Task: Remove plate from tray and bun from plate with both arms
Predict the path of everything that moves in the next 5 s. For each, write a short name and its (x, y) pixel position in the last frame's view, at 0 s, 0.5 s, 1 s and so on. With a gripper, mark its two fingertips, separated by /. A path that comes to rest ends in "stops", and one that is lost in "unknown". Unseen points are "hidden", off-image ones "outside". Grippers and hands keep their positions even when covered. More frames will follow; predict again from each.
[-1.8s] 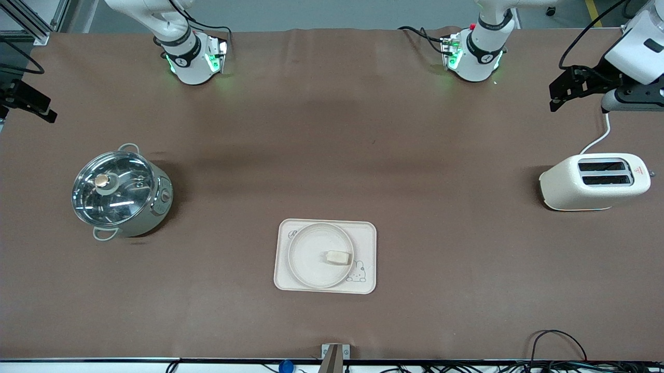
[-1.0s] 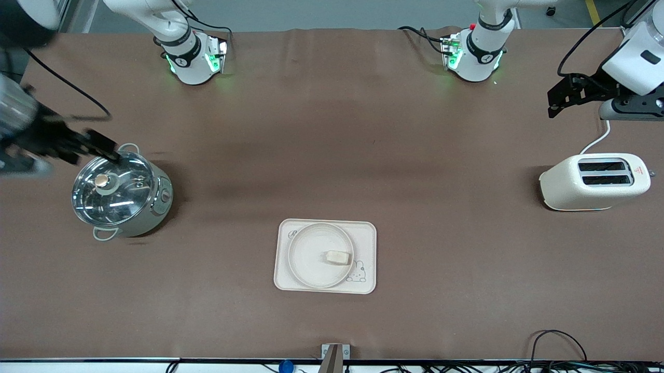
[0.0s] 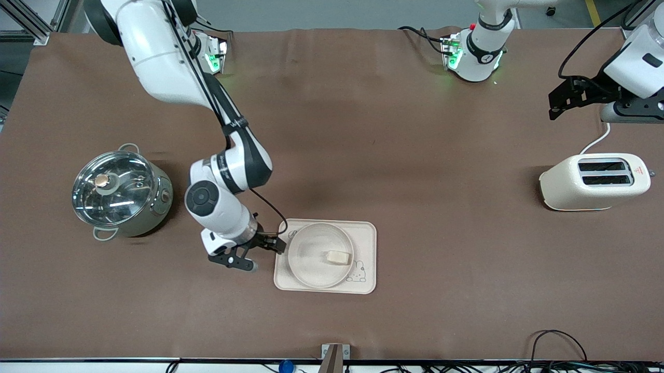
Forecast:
round white plate: (322, 255) (322, 255) (324, 253) (329, 249) (333, 246) (334, 217) (335, 188) (336, 169) stops
small pale bun: (337, 257) (337, 257) (340, 256) (345, 253) (351, 251) (351, 222) (351, 192) (352, 173) stops
robot's left gripper: (552, 117)/(600, 118) (553, 116)/(600, 117) (559, 115)/(606, 115) (559, 115)/(606, 115) (559, 113)/(606, 113) (559, 113)/(606, 113) (559, 113)/(606, 113) (558, 113)/(605, 113) (501, 152)/(541, 150) (404, 193)/(434, 179) (357, 189)/(379, 169)
robot's right gripper: (252, 245)/(279, 251) (273, 255)/(297, 261) (289, 254)/(299, 256) (294, 257)/(295, 257) (300, 242)/(301, 242) (292, 190)/(293, 190) (305, 166)/(306, 166) (293, 167)/(309, 169) (241, 178)/(267, 186) (153, 170)/(183, 179) (44, 117)/(82, 123)

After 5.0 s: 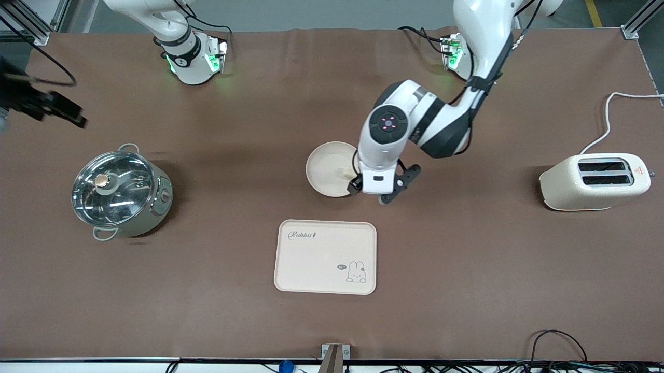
robot's left gripper: (358, 190)/(379, 169) (345, 181)/(359, 158) (347, 180)/(355, 161) (347, 181)/(354, 164) (347, 180)/(351, 170) (352, 193)/(355, 185) (420, 234)/(424, 226) (442, 241)/(447, 228) (442, 253)/(454, 227) (473, 244)/(498, 222) (536, 201)/(577, 189)
robot's right gripper: (45, 118)/(84, 124) (11, 103)/(55, 107) (21, 105)/(64, 108) (17, 111)/(61, 114) (15, 113)/(59, 116) (18, 105)/(62, 108) (13, 103)/(57, 106) (10, 99)/(54, 102) (16, 99)/(60, 102) (23, 102)/(66, 105) (8, 120)/(54, 123)

